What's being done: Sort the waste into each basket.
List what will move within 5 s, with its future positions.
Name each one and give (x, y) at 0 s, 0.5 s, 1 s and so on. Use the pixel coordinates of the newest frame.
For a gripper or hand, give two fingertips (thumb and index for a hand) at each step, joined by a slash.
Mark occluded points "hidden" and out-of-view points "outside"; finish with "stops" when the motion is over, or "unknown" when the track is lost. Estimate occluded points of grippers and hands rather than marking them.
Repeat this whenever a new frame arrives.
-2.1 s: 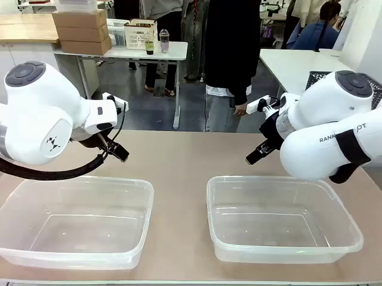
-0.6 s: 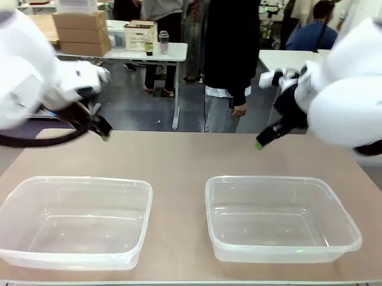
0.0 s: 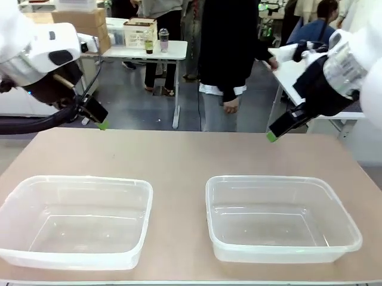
dark gray perforated basket: (344, 94) (344, 94) (333, 118) (322, 143) (320, 148) (320, 148) (320, 148) (320, 147) (320, 147) stops
crushed red can: hidden hidden hidden (327, 144) (327, 144) (327, 142) (321, 133) hidden hidden hidden hidden
hand on the left: outside (186, 114)/(181, 118) (191, 118)/(187, 122) (196, 121)/(192, 126) (205, 126)/(200, 130) outside (295, 126)/(291, 132) outside outside outside outside
hand on the right: (225, 110)/(229, 113) (313, 71)/(321, 75) (321, 96)/(331, 98) (329, 120)/(342, 120) (332, 121)/(344, 124) outside outside outside outside outside outside
robot's left gripper: (107, 128)/(79, 117) (53, 83)/(54, 98) outside/(0, 83) outside/(3, 81) outside/(0, 99) outside outside outside outside outside outside
robot's right gripper: (295, 128)/(269, 139) (314, 101)/(300, 73) (361, 72)/(357, 20) (349, 79)/(343, 31) (318, 99)/(301, 59) (189, 189)/(151, 173) (191, 187)/(153, 171) (165, 213)/(123, 203) (164, 220)/(126, 216) stops

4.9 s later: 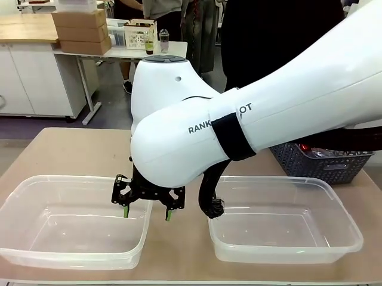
clear plastic bin: (74, 222) (74, 222) (74, 222) (74, 222) (74, 222) (74, 222) (75, 222) (75, 218) (79, 203) (99, 185) (133, 178)
crushed red can: hidden hidden hidden hidden hidden (328, 147) (329, 148) (329, 150) (330, 157) (332, 163) (331, 163)
crushed red can: (305, 145) hidden hidden hidden hidden (311, 146) (313, 148) (314, 149) hidden hidden hidden
hand on the left: outside outside outside outside outside outside outside outside (310, 133)/(309, 143) (315, 134)/(321, 148) (307, 133)/(312, 147)
hand on the right: outside outside outside outside outside outside outside outside (315, 124)/(325, 139) (300, 115)/(314, 133) (304, 130)/(316, 144)
robot's left gripper: outside outside (0, 195)/outside (33, 211)/(2, 208) (28, 216)/(2, 215) (21, 211)/(19, 211) (19, 211)/(15, 211) (17, 208)/(14, 208) (6, 202)/(2, 202) (17, 190)/(14, 190) (31, 188)/(27, 189)
robot's right gripper: (166, 219)/(128, 215) (166, 220)/(128, 215) (166, 220)/(128, 215) (166, 220)/(128, 215) (164, 222)/(134, 219) (159, 226)/(140, 225) (152, 227)/(147, 226) (150, 226)/(148, 226) (162, 197)/(160, 197) (175, 177)/(173, 177) (186, 180)/(183, 180)

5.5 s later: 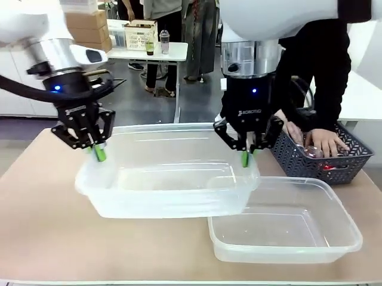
clear plastic bin: (168, 170) (172, 166) (187, 154) (202, 144) stops
crushed red can: (330, 162) (331, 159) (330, 146) (322, 127) (310, 115) (293, 108) (209, 92) (185, 133) (176, 143) (172, 144) (171, 144)
crushed black and lime can: hidden hidden (305, 133) (302, 130) (302, 130) (302, 133) (298, 144) (296, 125) (246, 94) (207, 83) (199, 106)
crushed red can: hidden hidden hidden hidden hidden (291, 133) hidden hidden hidden (283, 133) (261, 139)
crushed clear plastic bottle: (315, 151) (315, 151) (317, 152) (320, 152) (323, 151) (324, 150) (324, 150) (324, 150) (321, 145) (319, 141) (319, 141)
hand on the left: (300, 132)/(303, 145) (300, 127)/(301, 139) (297, 122)/(294, 133) (295, 117)/(293, 129) (299, 111)/(299, 124) (294, 104)/(296, 115) (215, 85)/(206, 99) (193, 117)/(184, 128) (199, 98)/(195, 109) (209, 80)/(208, 93) (214, 86)/(210, 98)
hand on the right: (307, 145)/(319, 155) (318, 141)/(328, 152) (328, 126)/(340, 142) (320, 106)/(334, 125) (314, 100)/(321, 118) (310, 103)/(309, 123) (285, 128)/(298, 143) (293, 117)/(300, 132) (291, 114)/(295, 130) (288, 111)/(290, 127) (287, 105)/(290, 117)
robot's left gripper: (101, 161)/(98, 162) (99, 164)/(96, 165) (133, 138)/(130, 139) (147, 136)/(145, 136) (141, 136)/(139, 136) stops
robot's right gripper: (246, 165)/(244, 165) (248, 164)/(246, 164) (259, 147)/(257, 147) (266, 143)/(264, 143) (258, 141)/(256, 141) stops

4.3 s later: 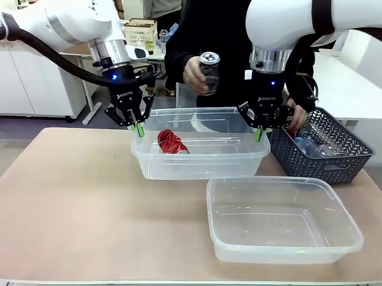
clear plastic bin: (201, 143) (201, 143) (201, 143) (201, 143) (201, 143) (200, 137) (198, 127) (197, 119) stops
crushed red can: (173, 144) (171, 144) (170, 145) (168, 145) (167, 145) (166, 140) (165, 129) (165, 120) stops
crushed black and lime can: (209, 73) (202, 97) (195, 120) (187, 143) (186, 143) (185, 138) (183, 128) (183, 120) stops
crushed red can: (291, 131) (270, 136) (248, 142) (227, 147) (227, 155) (220, 153) (218, 142) (217, 132) stops
hand on the left: (207, 78)/(207, 91) (212, 84)/(209, 96) (217, 90)/(211, 101) (222, 95)/(213, 106) (206, 89)/(203, 100) (174, 91)/(180, 111) (155, 88)/(164, 112) (155, 87)/(159, 107) (155, 88)/(159, 108) stops
hand on the right: (288, 113)/(290, 130) (287, 107)/(290, 121) (286, 101)/(290, 111) (285, 95)/(291, 101) (290, 93)/(293, 99) (261, 98)/(254, 114) (241, 95)/(227, 118) (235, 90)/(220, 115) stops
robot's left gripper: (143, 137)/(140, 137) (143, 137)/(140, 137) (143, 137)/(140, 137) (143, 137)/(140, 137) (143, 137)/(140, 137) (143, 136)/(141, 137) (146, 113)/(144, 114) (147, 113)/(145, 114) (148, 114)/(145, 114) (152, 111)/(139, 115) (155, 106)/(140, 111)
robot's right gripper: (260, 140)/(258, 140) (260, 140)/(258, 140) (260, 140)/(258, 140) (260, 140)/(258, 140) (260, 140)/(258, 140) (259, 140)/(258, 140) (250, 118)/(248, 118) (247, 117)/(246, 117) (247, 117)/(246, 117) (253, 115)/(240, 115) (251, 98)/(236, 96)

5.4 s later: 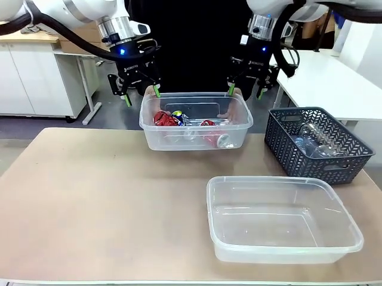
clear plastic bin: (196, 121) (196, 121) (195, 121) (192, 122) (180, 117) (163, 109) (86, 122) (66, 139) (64, 145) stops
crushed red can: (165, 122) (166, 122) (166, 123) (163, 122) (155, 116) (143, 107) (100, 112) (83, 128) (79, 134) stops
crushed black and lime can: (182, 122) (182, 122) (182, 122) (180, 121) (170, 116) (158, 108) (101, 118) (85, 136) (84, 143) stops
crushed red can: (215, 134) (215, 134) (214, 135) (211, 135) (196, 130) (174, 122) (88, 138) (63, 159) (60, 168) stops
hand on the left: (151, 89)/(158, 109) (151, 89)/(158, 109) (151, 90)/(158, 109) (150, 91)/(155, 110) (140, 90)/(144, 106) (124, 87)/(126, 101) (91, 89)/(96, 105) (91, 96)/(90, 111) outside outside outside
hand on the right: (235, 91)/(218, 116) (235, 91)/(219, 116) (235, 92)/(220, 117) (231, 92)/(217, 117) (219, 91)/(209, 118) (204, 89)/(197, 120) (192, 97)/(187, 113) (224, 120)/(226, 126) (232, 130)/(236, 133) (234, 122)/(238, 125) (256, 119)/(263, 126)
robot's left gripper: (158, 99)/(133, 107) (157, 98)/(130, 106) (158, 98)/(131, 106) (153, 94)/(125, 102) (125, 87)/(91, 97) (112, 122)/(80, 130) (113, 110)/(80, 118) (146, 117)/(111, 125) (229, 177)/(189, 179) (229, 198)/(189, 197) (227, 231)/(192, 223)
robot's right gripper: (257, 99)/(232, 95) (259, 99)/(231, 94) (259, 99)/(231, 94) (262, 85)/(233, 78) (322, 92)/(287, 79) (357, 126)/(317, 121) (353, 122)/(313, 117) outside/(340, 124) outside/(381, 168) outside/(354, 195) (367, 217)/(330, 211)

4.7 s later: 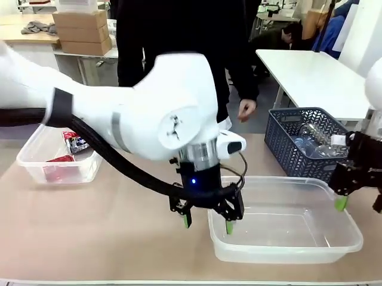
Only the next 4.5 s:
clear plastic bin: (282, 219) (282, 219) (282, 219) (279, 219) (279, 218) (260, 195) (236, 177) (213, 159) (210, 160) (208, 160)
crushed clear plastic bottle: (319, 141) (319, 141) (319, 141) (312, 135) (315, 142) (316, 142) (319, 143) (322, 144) stops
hand on the left: outside outside outside (306, 111)/(303, 124) (297, 129)/(300, 146) (300, 132)/(301, 148) outside outside (300, 132)/(304, 141) outside
hand on the right: (239, 117)/(244, 121) (268, 120)/(276, 129) (296, 123)/(309, 137) (307, 122)/(326, 142) (301, 129)/(322, 141) (303, 125)/(319, 135) (309, 130)/(323, 136) (314, 136)/(326, 138) (306, 127)/(328, 142) (303, 125)/(330, 144)
robot's left gripper: (231, 228)/(192, 222) (229, 222)/(194, 215) (212, 211)/(203, 210) (205, 207)/(202, 206) (209, 206)/(205, 206) (182, 180)/(178, 180) (136, 148)/(132, 148) (147, 155)/(144, 156) (144, 152)/(140, 153) (144, 153)/(140, 153)
robot's right gripper: (381, 213)/(342, 209) (365, 218)/(327, 213) (358, 226)/(331, 224) (349, 227)/(337, 227) (346, 227)/(342, 226) (336, 205)/(332, 205) (273, 157)/(269, 156) (273, 158)/(270, 157) (270, 159)/(267, 158) (270, 159)/(267, 158)

